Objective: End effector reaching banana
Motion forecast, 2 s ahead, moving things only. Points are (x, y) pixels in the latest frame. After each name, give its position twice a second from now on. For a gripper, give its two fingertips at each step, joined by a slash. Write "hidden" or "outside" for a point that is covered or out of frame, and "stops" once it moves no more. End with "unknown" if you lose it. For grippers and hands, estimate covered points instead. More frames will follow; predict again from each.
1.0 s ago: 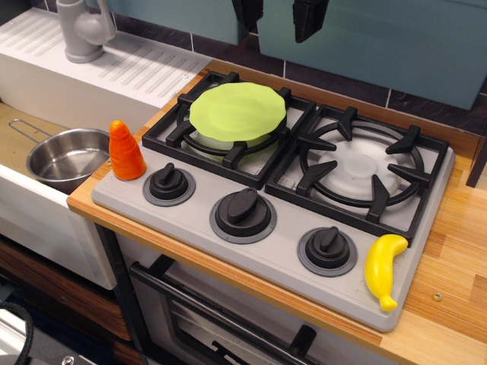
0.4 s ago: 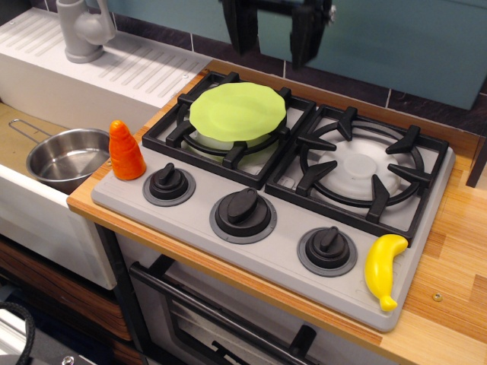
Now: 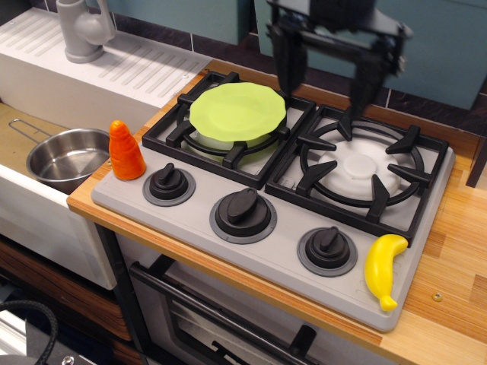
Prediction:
black robot gripper: (289, 94)/(358, 116) (313, 159)/(389, 187) (330, 193)/(408, 226) (336, 219)/(412, 253) (342, 246)/(417, 280)

